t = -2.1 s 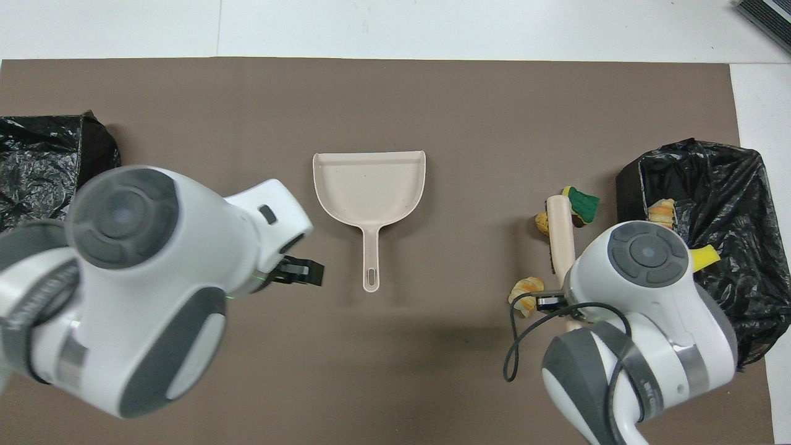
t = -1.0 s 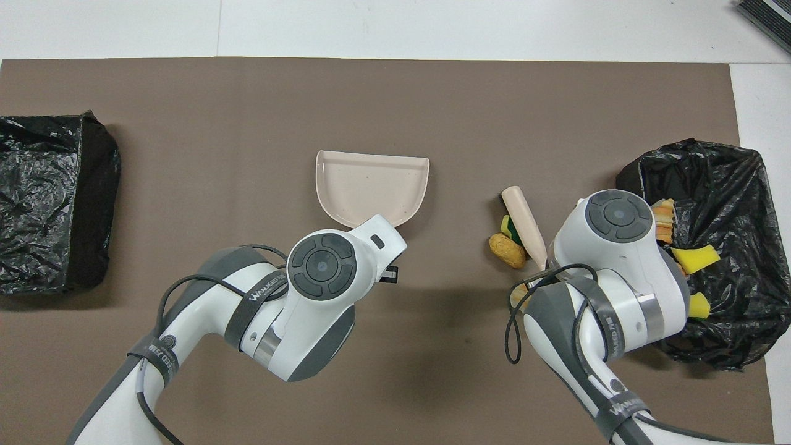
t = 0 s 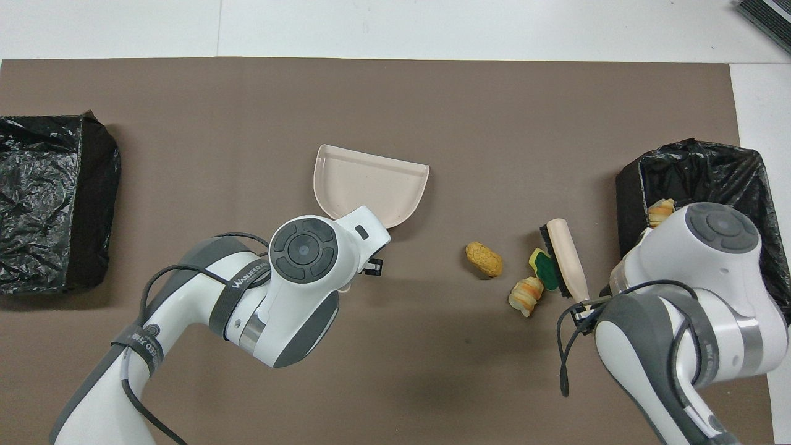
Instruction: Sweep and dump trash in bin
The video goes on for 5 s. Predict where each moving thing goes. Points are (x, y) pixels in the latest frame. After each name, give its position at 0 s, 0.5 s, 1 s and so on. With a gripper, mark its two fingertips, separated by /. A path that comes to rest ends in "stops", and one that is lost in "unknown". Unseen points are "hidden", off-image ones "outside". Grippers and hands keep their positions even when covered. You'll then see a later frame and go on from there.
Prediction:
beige dustpan: (368, 201) (366, 201) (358, 205) (344, 215) (324, 239) (329, 251) (352, 251) (363, 255) (368, 262) (368, 262) (364, 257)
beige hand brush: (577, 288) (570, 304) (569, 293) (572, 285) (575, 309) (542, 331) (511, 327) (472, 320) (416, 315) (396, 314) (449, 281)
green and yellow sponge: (545, 268) (540, 276) (532, 275) (525, 272) (523, 272) (514, 271) (490, 266) (458, 259) (400, 252) (375, 251) (417, 227)
golden-brown nugget: (483, 258) (483, 258) (483, 258) (483, 258) (483, 258) (478, 256) (458, 247) (433, 232) (424, 222) stops
small striped croissant: (525, 295) (519, 302) (515, 305) (513, 307) (513, 307) (511, 307) (487, 303) (455, 295) (393, 291) (372, 291) (368, 285)
robot's left gripper: (359, 265)/(336, 262) (353, 267)/(338, 264) (322, 268)/(307, 260) (272, 283)/(261, 272) (245, 278)/(237, 263) (264, 280)/(260, 264) (283, 273)/(279, 257) (298, 279)/(295, 263) (301, 282)/(299, 266) (297, 280)/(294, 264) (294, 278)/(291, 262)
robot's right gripper: (595, 326)/(582, 328) (579, 344)/(566, 346) (580, 323)/(566, 325) (599, 339)/(586, 340) (587, 365)/(574, 366) (546, 371)/(532, 370) (509, 370)/(496, 368) (469, 358)/(456, 355) (412, 357)/(400, 354) (412, 359)/(398, 358) (482, 321)/(468, 322)

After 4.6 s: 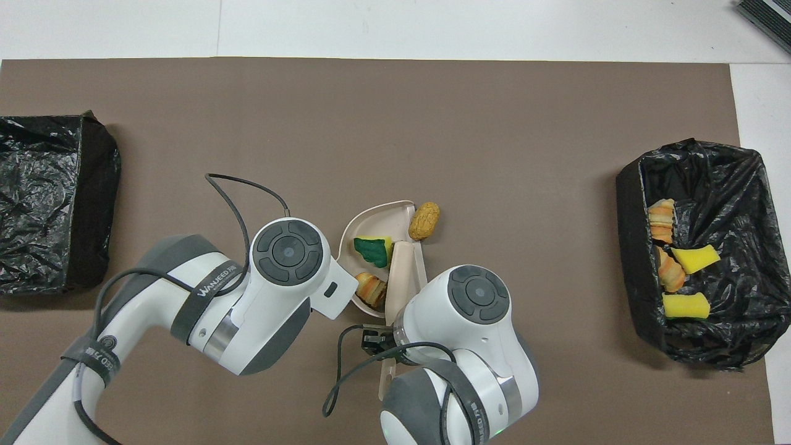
beige dustpan: (368, 262) (363, 256) (361, 255) (350, 259) (341, 262) (338, 257) (335, 254) (332, 249) (267, 237) (137, 207) (46, 190)
beige hand brush: (394, 314) (465, 272) (455, 252) (428, 256) (409, 267) (403, 297) (402, 316) (420, 312) (490, 287) (513, 281) (453, 303)
green and yellow sponge: (373, 251) (430, 219) (418, 191) (388, 193) (363, 202) (338, 235) (325, 252) (321, 247) (249, 239) (120, 215) hidden
golden-brown nugget: (424, 221) (421, 221) (418, 218) (398, 222) (381, 231) (366, 256) (359, 269) (363, 267) (298, 259) (174, 230) (70, 217)
small striped croissant: (371, 290) (367, 283) (365, 282) (354, 288) (346, 290) (346, 286) (346, 283) (345, 278) (275, 267) (148, 243) (40, 230)
robot's left gripper: (295, 279)/(292, 263) (294, 278)/(290, 262) (296, 282)/(290, 260) (298, 282)/(293, 266) (297, 282)/(293, 266) (297, 281)/(293, 265) (295, 272)/(291, 257) (279, 261)/(276, 245) (175, 251)/(172, 233) (6, 232)/(1, 212) outside
robot's right gripper: (435, 352)/(421, 351) (486, 311)/(472, 312) (456, 284)/(444, 286) (425, 302)/(413, 305) (428, 306)/(416, 310) (425, 325)/(413, 331) (449, 349)/(438, 357) (479, 335)/(469, 344) (537, 313)/(525, 320) (510, 327)/(497, 331) (430, 368)/(415, 369)

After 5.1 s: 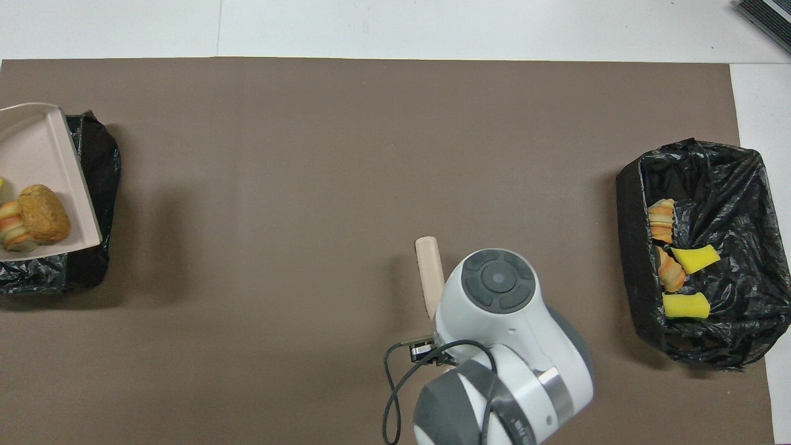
beige dustpan: (22, 185) hidden hidden hidden hidden (49, 193) (141, 195) (233, 197) (323, 207) (375, 195) (374, 192)
beige hand brush: (438, 309) (382, 348) (374, 352) (373, 355) stops
golden-brown nugget: (43, 214) hidden hidden (59, 203) (57, 203) hidden hidden hidden (57, 203) stops
small striped croissant: (12, 226) hidden hidden (42, 236) (35, 247) (36, 246) hidden hidden (37, 246) stops
robot's left gripper: outside outside outside outside outside outside (75, 222)/(67, 205) (244, 244)/(228, 235) (352, 255)/(336, 252) (374, 224)/(358, 222) (377, 217)/(350, 216)
robot's right gripper: (413, 378)/(399, 380) (387, 392)/(373, 392) (381, 394)/(367, 395) (387, 396)/(367, 398) (418, 363)/(367, 366) (489, 296)/(437, 301) (580, 237)/(530, 251) (629, 225)/(577, 234) (715, 216)/(655, 221) (748, 228)/(686, 229) (782, 239)/(715, 234)

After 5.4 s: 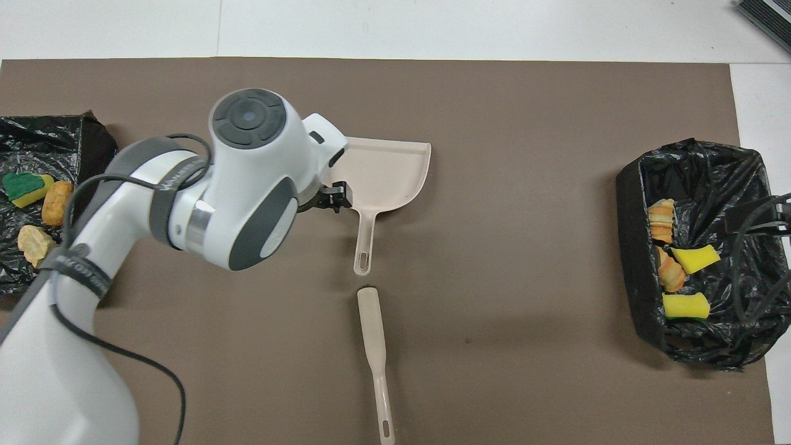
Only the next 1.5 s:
robot's left gripper: (320, 205)/(270, 207) (233, 226)/(177, 219) (163, 212)/(98, 202) (136, 211)/(68, 197)
robot's right gripper: (789, 239)/(721, 232) (770, 220)/(701, 217) (741, 217)/(672, 211) (745, 217)/(676, 210)

